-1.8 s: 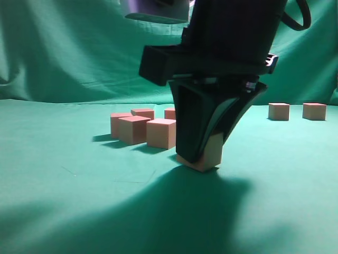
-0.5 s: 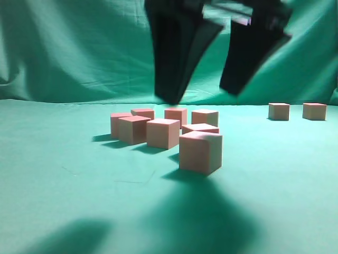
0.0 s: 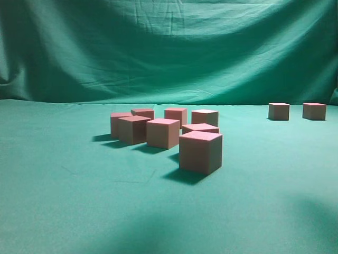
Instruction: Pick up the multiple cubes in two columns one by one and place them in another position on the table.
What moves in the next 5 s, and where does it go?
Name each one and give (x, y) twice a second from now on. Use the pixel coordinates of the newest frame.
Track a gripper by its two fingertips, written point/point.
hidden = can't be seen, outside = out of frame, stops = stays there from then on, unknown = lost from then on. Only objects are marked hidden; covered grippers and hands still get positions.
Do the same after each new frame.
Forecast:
pink cube: (279, 111) (279, 111) (279, 111) (279, 111) (277, 110) (275, 69) hidden hidden hidden (127, 55) (142, 116)
black robot gripper: outside (282, 22)/(333, 18) (268, 66)/(313, 63) (254, 106)/(294, 105) (257, 116)/(289, 114) (264, 74)/(284, 73) outside outside outside (101, 73)/(138, 61) (124, 135)/(149, 120)

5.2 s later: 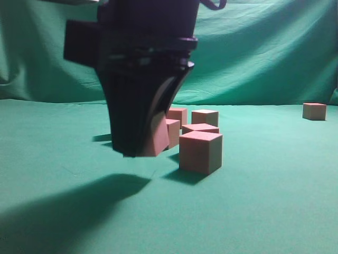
pink cube: (144, 134) (137, 157) stops
pink cube: (314, 111) (314, 111) (314, 111) (314, 111) (314, 111) (314, 111) (314, 111) (314, 111) (314, 111) (314, 111) (301, 73)
black robot gripper: (126, 153)/(151, 139) (118, 177)/(143, 160) (117, 181)/(144, 160) (95, 178)/(145, 133) outside outside outside outside (292, 111)/(333, 110) (290, 116)/(330, 115) (282, 80)/(312, 77)

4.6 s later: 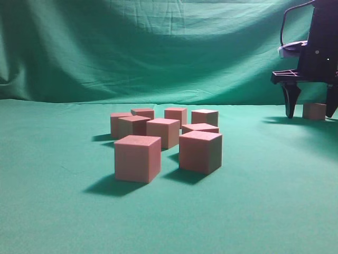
pink cube: (314, 111) (296, 59) hidden hidden (69, 68) (78, 100) (87, 133) (91, 149) (90, 151) stops
black robot gripper: (290, 117)/(329, 117) (279, 65)/(306, 61) outside outside (40, 84)/(84, 77) (52, 118)/(93, 108) (64, 151)/(101, 139) (69, 169)/(106, 155) (44, 178)/(115, 153) outside outside

